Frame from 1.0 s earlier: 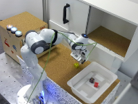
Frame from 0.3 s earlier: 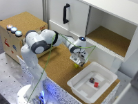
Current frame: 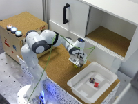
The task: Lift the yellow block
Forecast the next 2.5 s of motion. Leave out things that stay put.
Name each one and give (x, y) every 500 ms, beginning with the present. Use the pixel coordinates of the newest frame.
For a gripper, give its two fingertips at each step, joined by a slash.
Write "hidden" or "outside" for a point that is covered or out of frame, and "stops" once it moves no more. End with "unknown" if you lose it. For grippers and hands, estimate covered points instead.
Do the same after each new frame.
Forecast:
yellow block: (77, 65) (77, 65) (77, 64) (78, 55) (77, 46) (77, 46)
gripper: (80, 64)/(74, 60) (80, 65)/(75, 61) (80, 62)/(78, 61) (80, 54)/(77, 53) (79, 46)/(77, 44) (79, 46)/(76, 44)

